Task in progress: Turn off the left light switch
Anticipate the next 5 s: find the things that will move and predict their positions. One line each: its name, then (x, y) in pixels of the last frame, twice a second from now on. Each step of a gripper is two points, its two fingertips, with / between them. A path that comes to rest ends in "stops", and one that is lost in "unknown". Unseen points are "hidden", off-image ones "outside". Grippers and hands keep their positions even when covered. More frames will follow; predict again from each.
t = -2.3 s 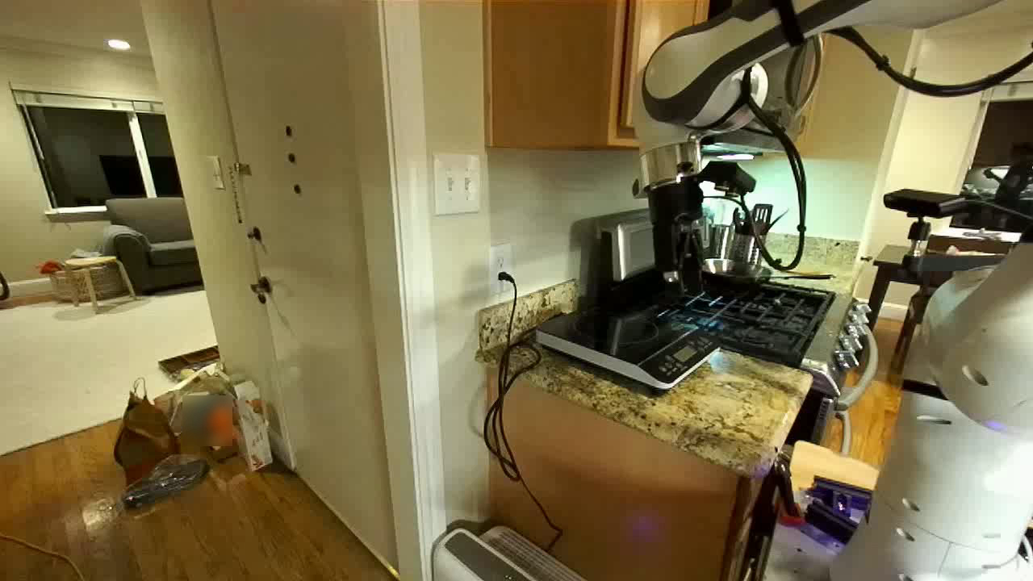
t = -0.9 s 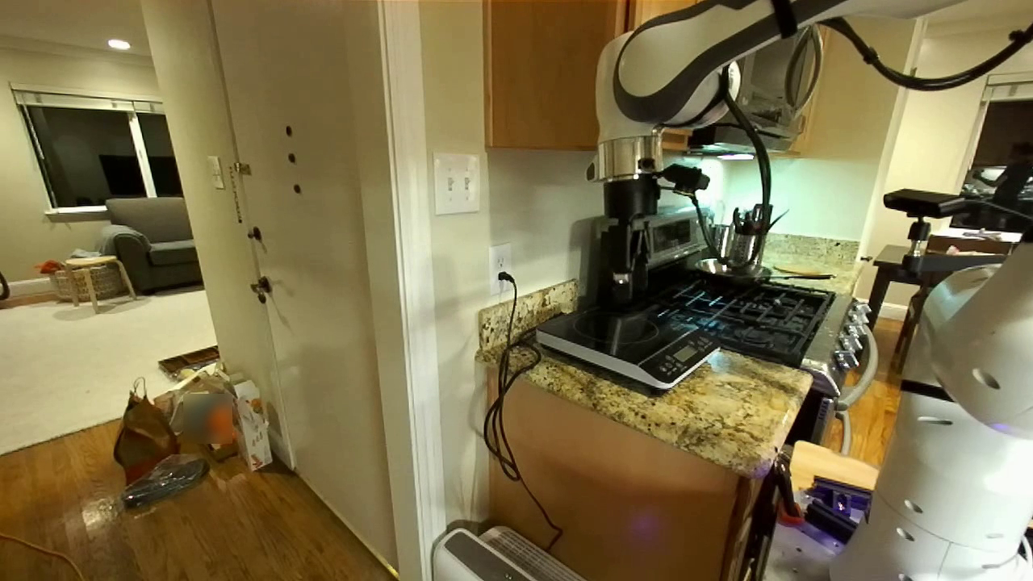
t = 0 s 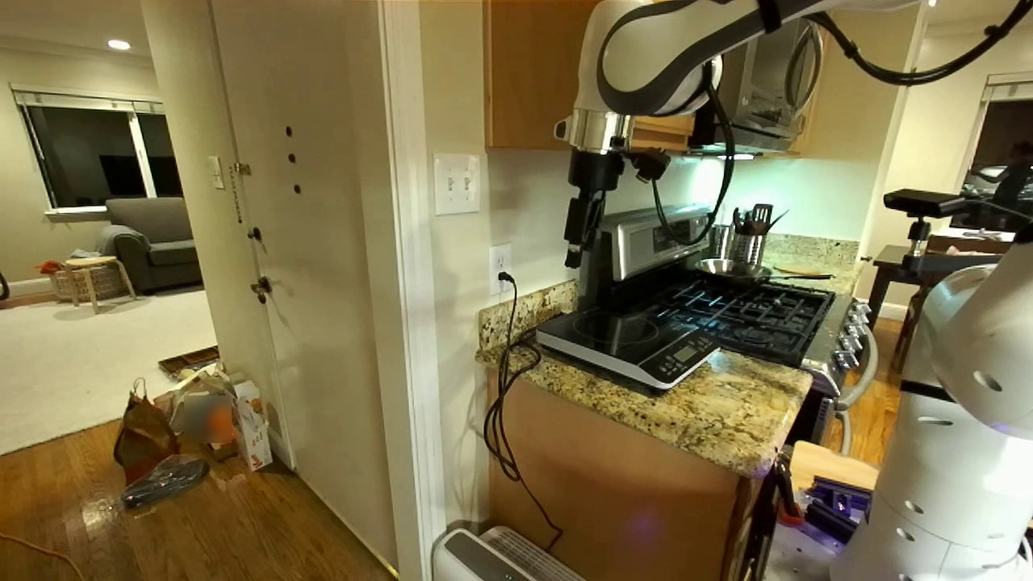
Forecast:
gripper: (586, 249)/(574, 264) (577, 260)/(550, 265) (560, 259)/(521, 250) (560, 259)/(521, 249) (542, 247)/(501, 225) (536, 229)/(497, 199) (529, 223)/(493, 190) (519, 219)/(493, 180) (524, 208)/(505, 168) (523, 209)/(504, 169) (510, 207)/(492, 168)

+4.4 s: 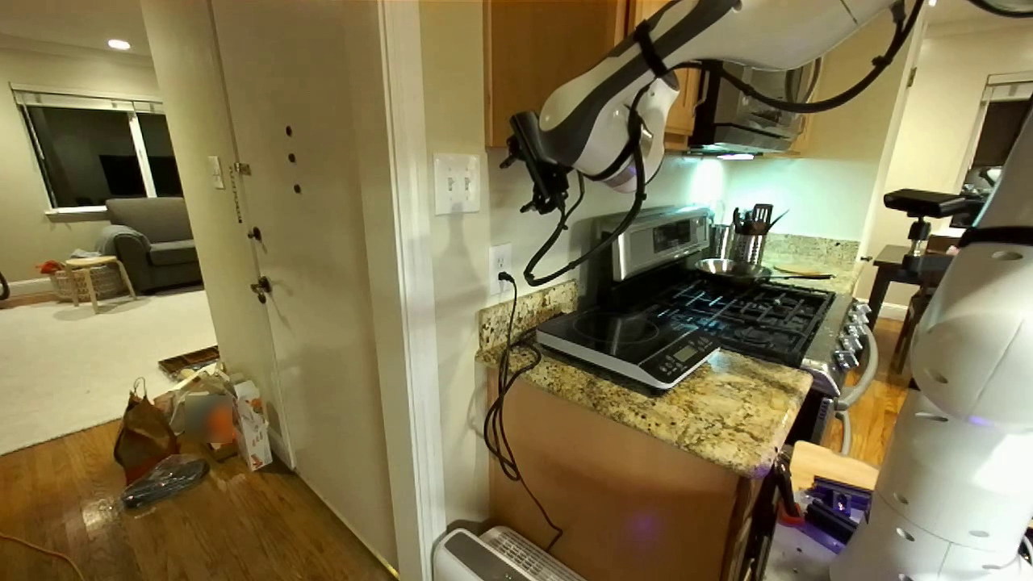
gripper: (523, 208)/(504, 168) (514, 208)/(495, 168) (496, 209)/(478, 171) (478, 214)/(460, 177) (470, 210)/(453, 172) (477, 215)/(460, 179) (472, 216)/(455, 180) (462, 213)/(445, 176) (459, 213)/(442, 176) (462, 212)/(445, 175) (468, 212)/(451, 176)

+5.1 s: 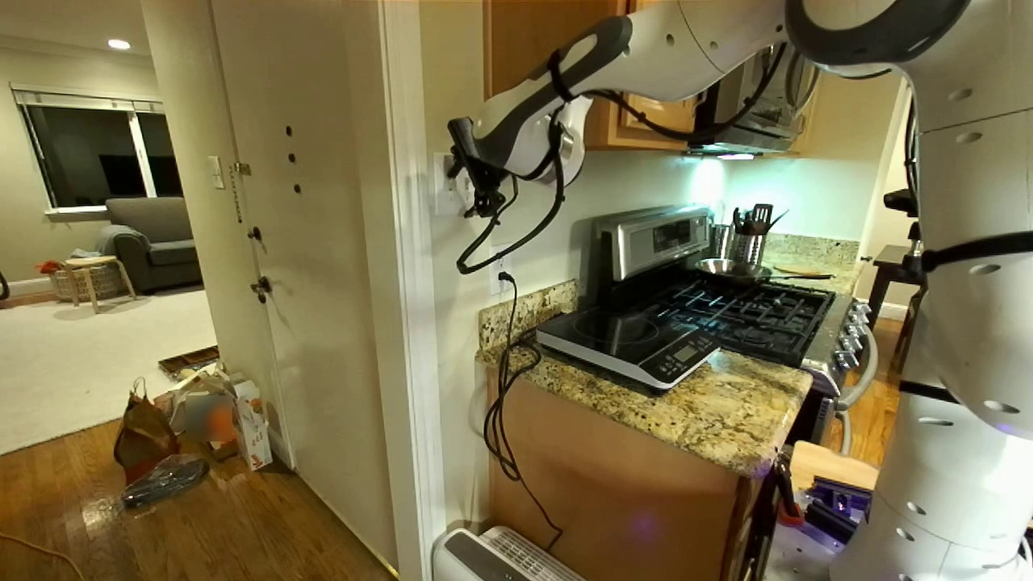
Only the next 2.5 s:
gripper: (468, 214)/(450, 178) (468, 219)/(450, 183) (481, 255)/(460, 224) (487, 256)/(456, 230) (530, 251)/(484, 240) (534, 258)/(485, 250)

